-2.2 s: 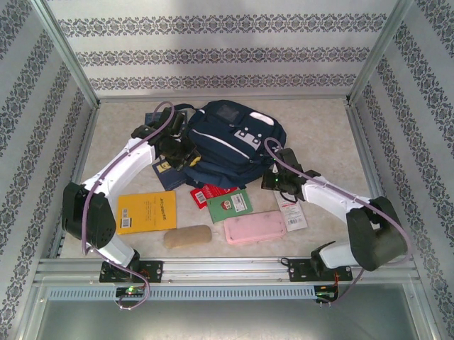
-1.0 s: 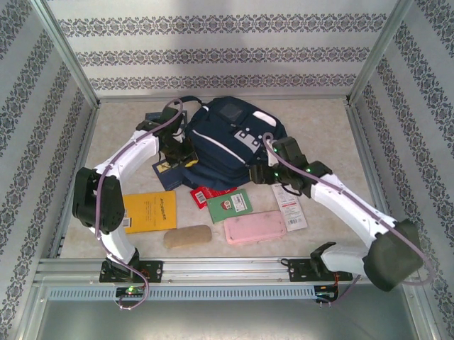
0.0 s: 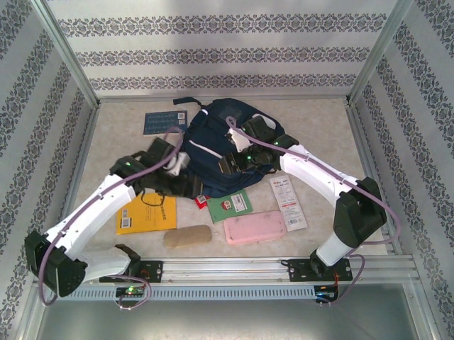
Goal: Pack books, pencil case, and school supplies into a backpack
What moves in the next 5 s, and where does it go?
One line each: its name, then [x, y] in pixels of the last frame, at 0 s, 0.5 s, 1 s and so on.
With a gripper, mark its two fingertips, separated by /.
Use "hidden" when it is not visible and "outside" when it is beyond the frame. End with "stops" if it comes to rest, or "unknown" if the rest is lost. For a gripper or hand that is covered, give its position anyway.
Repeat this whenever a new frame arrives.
navy backpack: [227, 147] [226, 147] [226, 147] [226, 147] [226, 147] [226, 147] [226, 148] [226, 148] [229, 145] [233, 138] [239, 136]
tan glasses case: [187, 237] [187, 237] [187, 237] [188, 237] [186, 218] [184, 199] [181, 186] [177, 178] [174, 173] [171, 170] [174, 161]
left gripper: [202, 186]/[193, 196] [217, 231]/[204, 241] [214, 239]/[205, 249] [188, 223]/[203, 245] [193, 206]/[198, 225] [198, 189]/[193, 205] [195, 176]/[187, 190] [187, 166]/[179, 179] [181, 161]/[174, 173] [177, 158]/[171, 172] [179, 148]/[172, 164]
right gripper: [219, 162]/[223, 173] [237, 145]/[239, 157] [242, 145]/[244, 157] [243, 144]/[245, 156] [241, 142]/[243, 154] [239, 140]/[240, 152] [229, 142]/[231, 153] [214, 149]/[216, 156] [218, 137]/[220, 142] [238, 108]/[239, 113] [251, 94]/[251, 98]

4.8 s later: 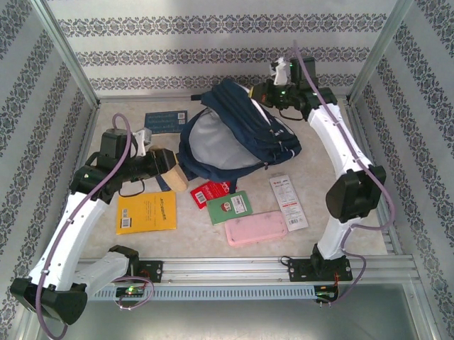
navy backpack: [236, 133] [246, 141] [253, 140] [251, 133] [249, 135] [248, 139] [248, 145] [248, 150] stops
tan glasses case: [169, 169] [187, 143] [215, 136] hidden hidden hidden hidden hidden hidden hidden hidden
pink pencil case: [256, 228] [256, 228] [256, 228] [256, 228] [256, 228] [256, 228] [256, 228] [256, 228] [256, 228] [256, 228] [251, 216]
left gripper: [175, 157]/[169, 171] [189, 128]/[178, 148] [212, 122]/[204, 143] [236, 129]/[231, 148] [228, 126]/[226, 145] [221, 140]/[219, 157] [239, 184]/[230, 197] [256, 225]/[241, 234] [258, 221]/[257, 244] [255, 216]/[261, 244] [247, 207]/[255, 233]
right gripper: [250, 91]/[250, 96] [255, 100]/[255, 104] [259, 99]/[259, 103] [257, 93]/[257, 97] [256, 95]/[256, 99] [253, 99]/[253, 103] [244, 104]/[243, 109] [239, 108]/[238, 115] [266, 113]/[264, 125] [275, 122]/[272, 133] [273, 132]/[278, 145]

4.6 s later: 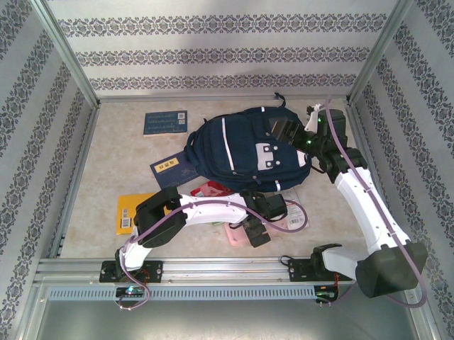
pink pencil case: [256, 228] [249, 212] [241, 196] [226, 191] [226, 190] [241, 173] [241, 162] [240, 156] [238, 154] [232, 152] [226, 149]
left gripper: [254, 215]/[260, 244] [244, 204]/[253, 229] [234, 193]/[245, 215] [221, 188]/[232, 211] [221, 186]/[232, 209] [219, 169]/[216, 182] [214, 156]/[205, 178] [214, 150]/[203, 174] [217, 147]/[204, 169] [212, 147]/[201, 164] [206, 147]/[198, 159]
right gripper: [275, 124]/[272, 135] [273, 135]/[279, 148] [270, 146]/[287, 161] [246, 171]/[263, 186] [245, 174]/[252, 180] [262, 162]/[268, 172] [264, 155]/[272, 169] [264, 151]/[273, 168] [262, 149]/[272, 167] [263, 149]/[277, 169] [265, 149]/[282, 170]

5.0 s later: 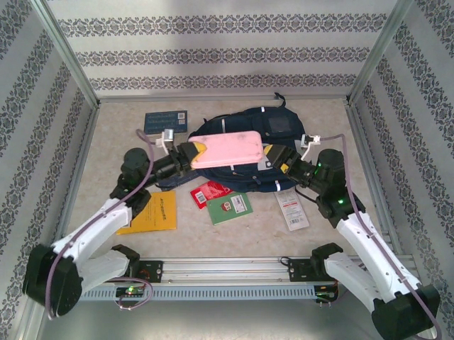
navy backpack: [249, 149] [249, 149] [249, 149] [249, 149] [250, 143] [248, 139] [247, 135] [248, 132] [248, 130] [241, 130] [236, 126]
pink pencil case: [226, 149] [206, 152] [186, 154] [167, 156] [163, 149] [183, 131] [223, 130] hidden hidden hidden hidden
left gripper: [206, 147]/[198, 159] [189, 148]/[183, 160] [173, 150]/[168, 161] [157, 152]/[152, 162] [155, 144]/[150, 156] [171, 126]/[165, 138] [210, 125]/[206, 137] [216, 125]/[214, 141] [218, 125]/[218, 144] [211, 128]/[209, 143] [206, 128]/[203, 142]
right gripper: [265, 149]/[282, 170] [250, 147]/[262, 163] [236, 145]/[242, 156] [221, 143]/[222, 149] [239, 120]/[240, 125] [243, 110]/[245, 114] [245, 103]/[245, 107] [250, 97]/[251, 102] [254, 92]/[255, 96] [254, 84]/[254, 88] [252, 78]/[253, 82]

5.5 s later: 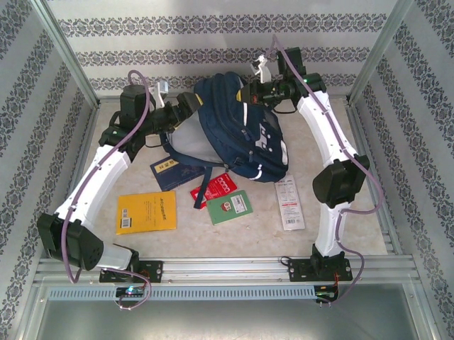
navy backpack: [233, 131] [258, 113] [255, 132] stops
white stationery packet: [289, 203] [289, 203] [289, 203] [289, 203] [288, 203] [278, 203] [269, 203] [260, 201] [253, 201] [254, 198] [251, 185]
green notebook: [230, 207] [230, 207] [230, 207] [230, 207] [230, 207] [230, 207] [230, 207] [224, 207] [217, 208] stops
left gripper: [201, 98]/[195, 113] [194, 114]/[188, 127] [196, 134]/[191, 147] [215, 156]/[211, 168] [234, 182]/[230, 193] [234, 183]/[230, 195] [235, 185]/[230, 197] [235, 185]/[230, 199] [235, 187]/[230, 200] [230, 184]/[225, 196] [224, 169]/[214, 182]
right gripper: [237, 93]/[238, 98] [262, 83]/[263, 89] [244, 111]/[245, 118] [278, 143]/[279, 155] [288, 186]/[298, 199] [280, 187]/[292, 202] [273, 189]/[286, 205] [268, 190]/[278, 203] [264, 195]/[270, 202] [265, 190]/[267, 194] [260, 178]/[261, 182]

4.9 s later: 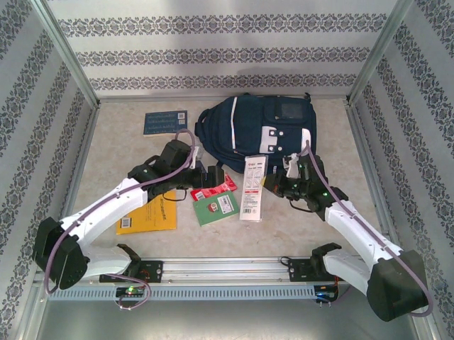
navy backpack: [256, 134] [256, 134] [256, 134] [256, 134] [256, 134] [256, 134] [256, 135] [256, 133] [253, 130] [250, 130] [246, 131]
white stationery packet: [253, 188] [243, 176] [236, 178] [230, 181] [205, 173] [174, 161] [161, 156] [165, 156] [165, 154] [170, 150] [174, 126]
left gripper: [224, 173]/[218, 184] [225, 155]/[201, 173] [225, 157]/[209, 169] [226, 161]/[219, 166] [201, 156]/[197, 160] [167, 149]/[164, 154] [154, 147]/[152, 151] [156, 146]/[154, 150] [153, 145]/[151, 149] [155, 142]/[153, 146] [161, 117]/[159, 122]
right gripper: [262, 180]/[263, 184] [252, 169]/[254, 172] [247, 167]/[248, 171] [242, 166]/[243, 170] [235, 149]/[239, 154] [228, 126]/[236, 132] [226, 122]/[233, 127] [233, 116]/[236, 120] [242, 105]/[244, 110] [246, 101]/[248, 105] [245, 98]/[247, 102]

